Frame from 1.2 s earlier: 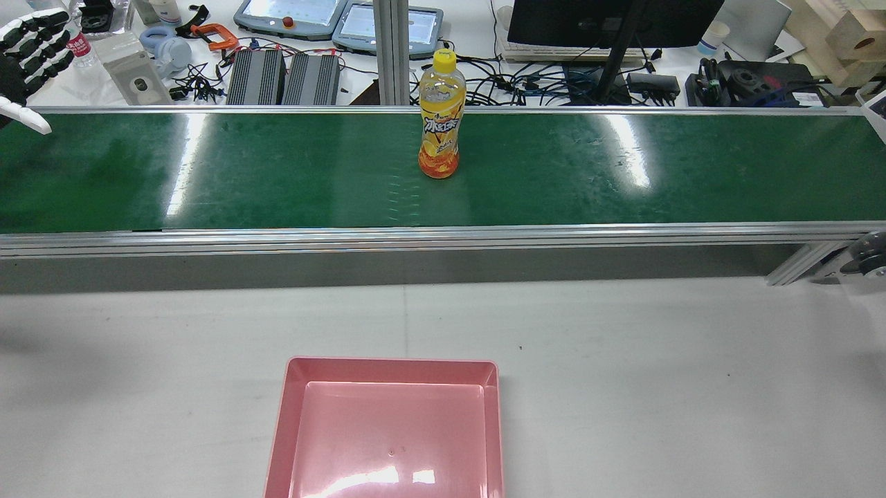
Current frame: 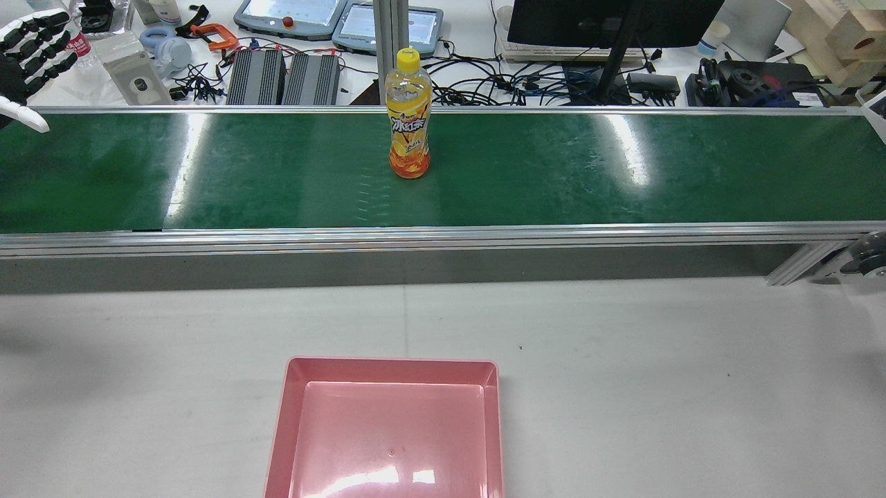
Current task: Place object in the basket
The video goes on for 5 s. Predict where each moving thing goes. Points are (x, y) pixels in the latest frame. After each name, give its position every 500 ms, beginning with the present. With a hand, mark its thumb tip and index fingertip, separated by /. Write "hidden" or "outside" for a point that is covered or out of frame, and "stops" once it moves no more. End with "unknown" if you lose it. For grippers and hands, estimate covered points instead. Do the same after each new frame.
orange drink bottle with yellow cap: (408, 118) (395, 118) (383, 118) (369, 118) (355, 118) (342, 118) (328, 118) (315, 118) (302, 117) (289, 116) (273, 117)
five-fingered robot hand: (47, 130)/(66, 15) (87, 144)/(99, 27) (156, 171)/(154, 51) (181, 161)/(185, 48) (206, 151)/(215, 44) (230, 146)/(242, 42) (251, 153)/(262, 47) (268, 151)/(273, 46) (283, 148)/(283, 45) (287, 149)/(296, 50) (291, 156)/(302, 62)

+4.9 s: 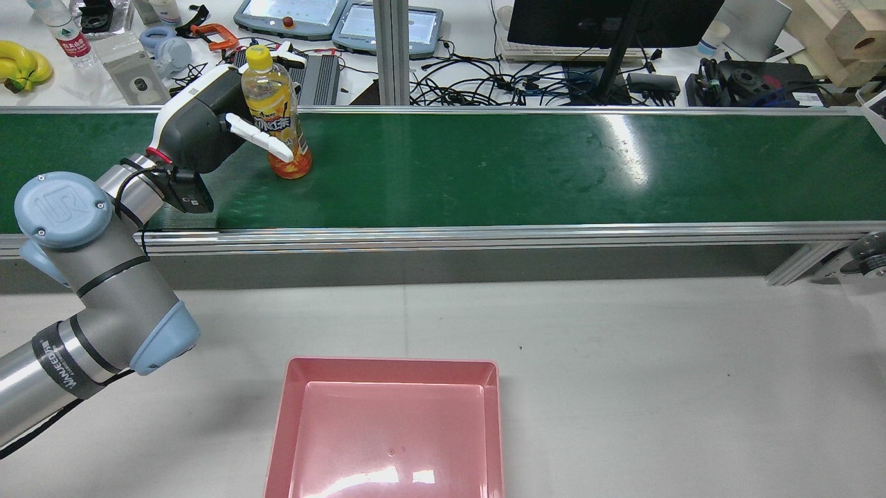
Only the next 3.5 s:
orange drink bottle with yellow cap: (275, 116) (257, 119) (260, 109) (295, 137) (325, 193) (367, 280) (354, 345) (332, 378)
five-fingered robot hand: (291, 158)/(305, 58) (293, 146)/(289, 86) (290, 117)/(293, 67) (321, 150)/(331, 91) (350, 214)/(370, 147) (386, 318)/(419, 234) (362, 431)/(409, 302) (338, 459)/(399, 354)

